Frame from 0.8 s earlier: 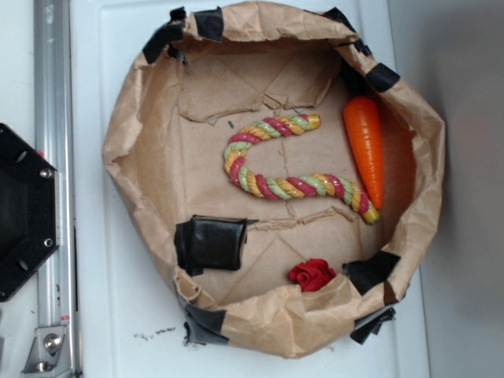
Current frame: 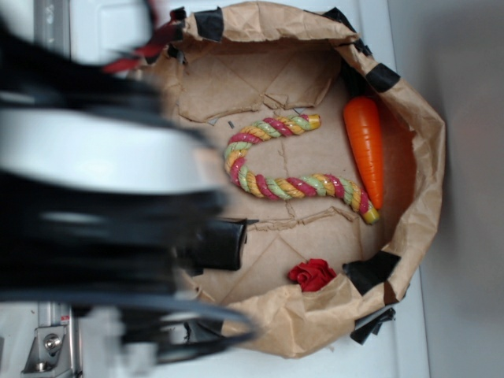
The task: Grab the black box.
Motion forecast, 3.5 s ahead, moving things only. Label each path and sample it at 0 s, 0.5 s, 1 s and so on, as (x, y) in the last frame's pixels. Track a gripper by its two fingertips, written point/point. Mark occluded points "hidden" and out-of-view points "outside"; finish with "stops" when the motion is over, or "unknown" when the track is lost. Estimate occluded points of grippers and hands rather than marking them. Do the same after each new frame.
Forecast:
black robot gripper: outside (280, 152)/(281, 239) (284, 145)/(288, 231) (256, 153)/(263, 239) (219, 156)/(227, 243) (243, 177)/(256, 258) (239, 200)/(245, 268) (230, 210)/(232, 269)

